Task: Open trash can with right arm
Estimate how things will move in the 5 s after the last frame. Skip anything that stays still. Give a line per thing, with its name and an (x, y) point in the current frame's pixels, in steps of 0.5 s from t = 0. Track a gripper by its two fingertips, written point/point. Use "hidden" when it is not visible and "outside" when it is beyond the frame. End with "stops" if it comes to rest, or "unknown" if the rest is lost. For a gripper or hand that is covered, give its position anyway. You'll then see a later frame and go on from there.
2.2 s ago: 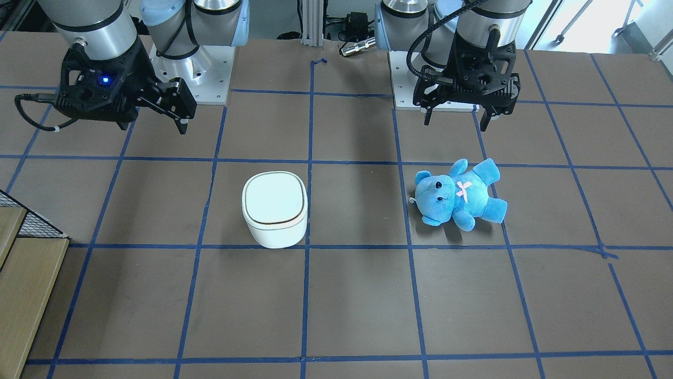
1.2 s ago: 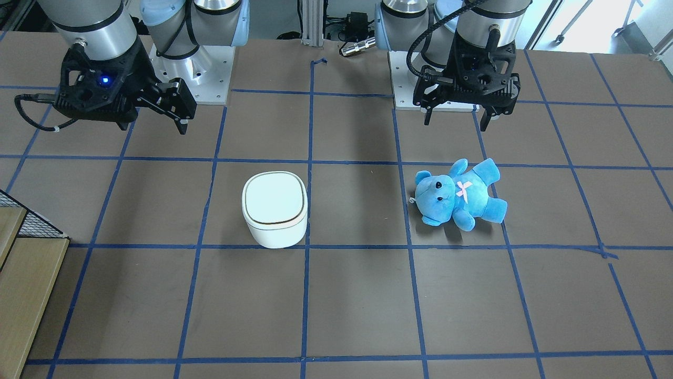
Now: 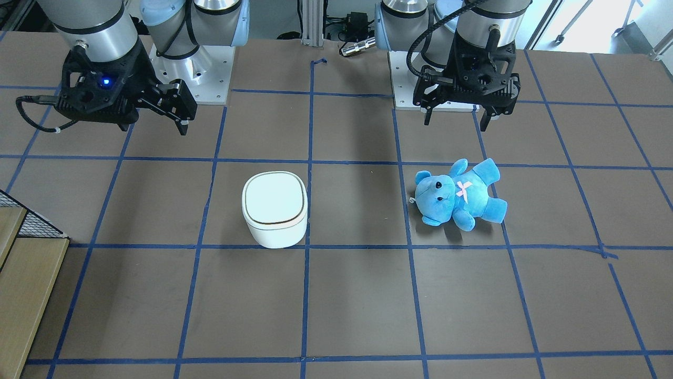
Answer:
robot's right gripper: (182, 131)/(129, 126) (182, 131)/(128, 126) (182, 131)/(128, 126) (181, 131)/(127, 126) (181, 131)/(127, 126) (188, 134)/(142, 130) (208, 145)/(198, 145) (230, 165)/(230, 165) (242, 181)/(242, 181) (247, 192)/(247, 192) (249, 194)/(248, 194)

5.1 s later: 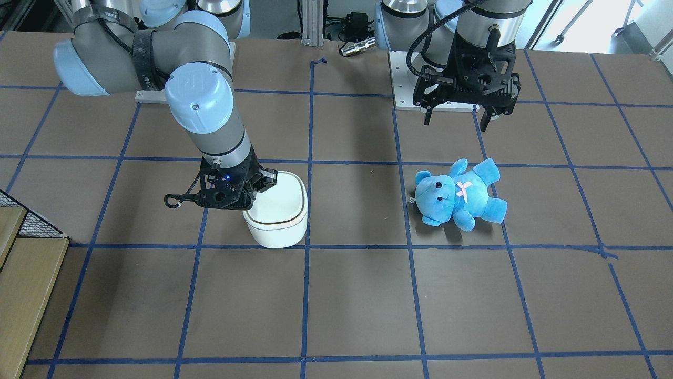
robot's right gripper: (250, 194)/(250, 194) (253, 194)/(253, 194) (253, 194)/(253, 194) (253, 196)/(253, 196) (250, 194)/(250, 194) (253, 184)/(236, 183) (233, 169)/(200, 165) (197, 156)/(143, 150) (163, 135)/(108, 129) (160, 129)/(104, 123) (161, 129)/(106, 123)

